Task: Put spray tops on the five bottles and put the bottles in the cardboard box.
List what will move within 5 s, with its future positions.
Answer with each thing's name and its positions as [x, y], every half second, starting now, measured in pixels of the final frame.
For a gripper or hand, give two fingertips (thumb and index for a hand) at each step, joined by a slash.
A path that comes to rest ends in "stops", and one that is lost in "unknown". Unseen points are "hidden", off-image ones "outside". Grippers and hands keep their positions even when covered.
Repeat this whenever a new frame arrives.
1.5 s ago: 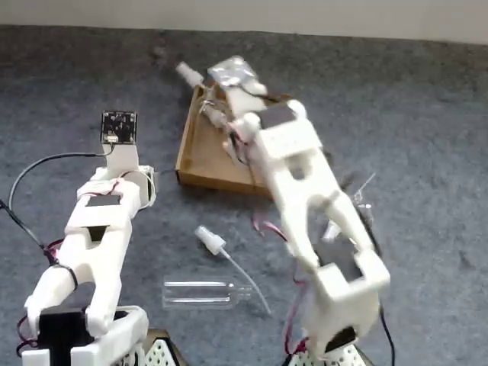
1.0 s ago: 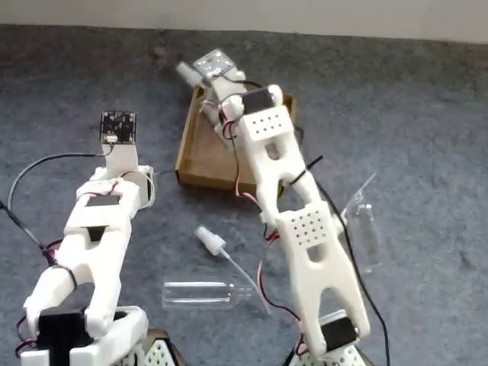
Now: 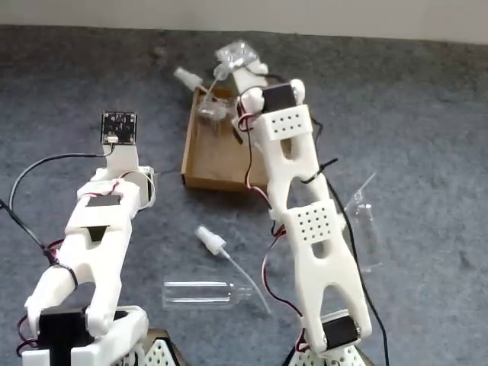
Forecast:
clear plastic bottle: [249, 114] [251, 114] [253, 114] [254, 114] [254, 114] [254, 114] [251, 122] [248, 129] [243, 136] [278, 128] [353, 191]
clear plastic bottle: hidden hidden [366, 187] [353, 194] [338, 203] [322, 212] [324, 210] stops
white spray top with tube: [205, 91] [205, 91] [205, 91] [205, 91] [205, 91] [205, 91] [206, 92] [207, 92] [206, 93] [214, 84] [216, 79]
white spray top with tube: [213, 86] [209, 84] [205, 81] [204, 81] [204, 81] [204, 81] [204, 81] [204, 81] [204, 81] [185, 83] [181, 83]
left gripper: [131, 177]/[176, 171] [132, 177]/[177, 171] [133, 178]/[178, 172] [133, 178]/[178, 172] [133, 178]/[178, 172] [133, 178]/[178, 172] [133, 178]/[178, 172] [133, 178]/[178, 172] [133, 178]/[178, 172] [133, 178]/[178, 172] [131, 175]/[156, 172]
right gripper: [241, 143]/[261, 134] [294, 153]/[314, 152] [346, 164]/[368, 169] [325, 156]/[348, 159] [285, 144]/[310, 141] [246, 131]/[271, 124] [244, 140]/[269, 129] [242, 151]/[265, 136] [238, 165]/[258, 150] [269, 135]/[289, 128] [340, 178]/[364, 181]

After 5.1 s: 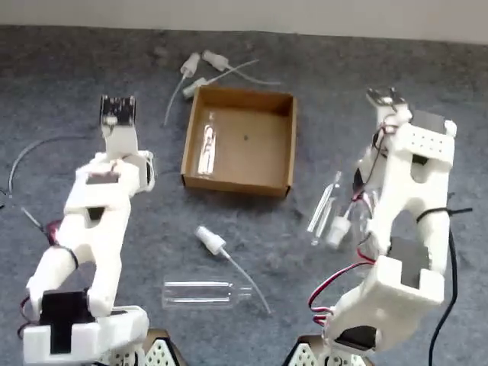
clear plastic bottle: [207, 145] [209, 146] [211, 147] [212, 147] [211, 145] [209, 142] [214, 144] [221, 145] [219, 146] [220, 148] [225, 148]
clear plastic bottle: [369, 207] [366, 211] [363, 214] [360, 216] [356, 210] [353, 203] [350, 198] stops
clear plastic bottle: [368, 234] [369, 235] [370, 237] [371, 238] hidden hidden [371, 246] hidden hidden hidden hidden
left gripper: [131, 174]/[151, 172] [156, 166]/[181, 168] [181, 159]/[210, 164] [198, 151]/[231, 159] [183, 145]/[213, 152] [168, 138]/[196, 145] [187, 141]/[215, 148] [208, 152]/[233, 160] [210, 143]/[229, 150] [211, 140]/[230, 148] [214, 150]/[236, 163]
right gripper: [356, 191]/[380, 196] [359, 195]/[382, 200] [362, 199]/[384, 204] [363, 201]/[384, 206] [357, 193]/[380, 196] [351, 185]/[375, 187] [362, 203]/[384, 206] [363, 237]/[382, 240] [353, 254]/[372, 256] [349, 258]/[368, 259] [347, 259]/[366, 260]

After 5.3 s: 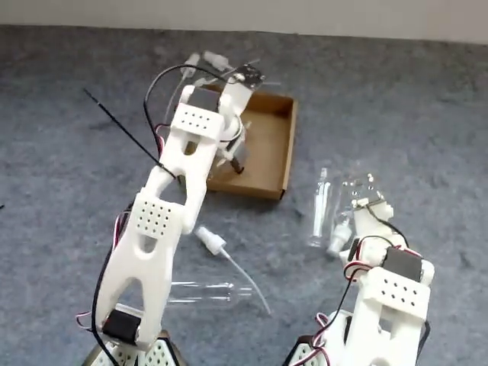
clear plastic bottle: [229, 149] [205, 117] [158, 167] [149, 201] [149, 208] [149, 209] [150, 209] [149, 210] [145, 214] stops
left gripper: [216, 156]/[240, 172] [192, 132]/[216, 143] [146, 181]/[175, 191] [138, 210]/[176, 217] [138, 210]/[180, 210] [135, 208]/[179, 203] [128, 209]/[171, 198] [118, 220]/[161, 207] [113, 245]/[164, 237] [111, 255]/[165, 249] [111, 255]/[165, 249]
right gripper: [345, 260]/[364, 261] [345, 260]/[364, 261] [330, 256]/[349, 255] [316, 250]/[334, 246] [313, 245]/[332, 241] stops

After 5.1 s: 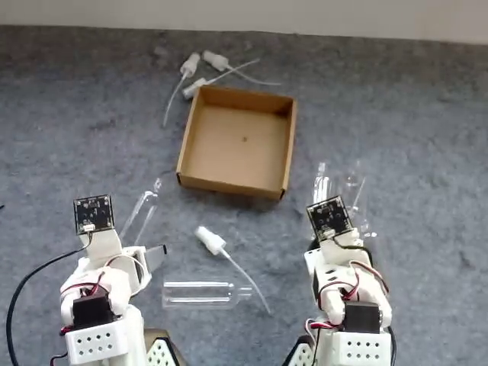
cardboard box: [237, 143] [237, 143] [237, 143] [237, 143] [237, 143] [234, 137] [228, 126] [222, 115] stops
clear plastic bottle: [206, 294] [206, 294] [206, 294] [206, 294] [206, 294] [206, 292] [205, 290] [204, 288] [211, 265] [220, 237] [220, 237]
white spray top with tube: [216, 78] [216, 78] [216, 78] hidden hidden hidden hidden [214, 158] stops
white spray top with tube: [181, 83] [181, 83] [181, 83] [180, 81] [180, 79] [189, 106] [204, 153] [219, 200] [223, 207] stops
white spray top with tube: [235, 71] [235, 71] hidden hidden [210, 67] [216, 97] [225, 146] [235, 195] [238, 204] stops
white spray top with tube: [230, 260] [230, 260] [230, 260] [230, 260] [230, 260] [230, 260] [230, 260] [230, 260] [238, 245] [247, 226] [247, 226]
hand on the left: outside outside [210, 57]/[177, 40] [203, 64]/[176, 50] [197, 70]/[174, 61] [199, 114]/[176, 107] [205, 184]/[181, 177] [212, 253]/[185, 247] outside outside outside

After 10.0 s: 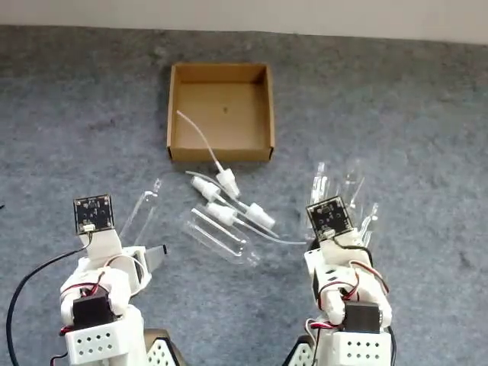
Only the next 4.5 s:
left gripper: [111, 255]/[165, 249] [111, 255]/[165, 249] [111, 255]/[165, 249] [111, 255]/[165, 249] [113, 254]/[167, 250] [118, 253]/[171, 251] [123, 253]/[176, 252] stops
right gripper: [313, 244]/[332, 240] [313, 244]/[332, 240] [313, 244]/[332, 240] [313, 253]/[331, 248] [313, 265]/[331, 261] stops

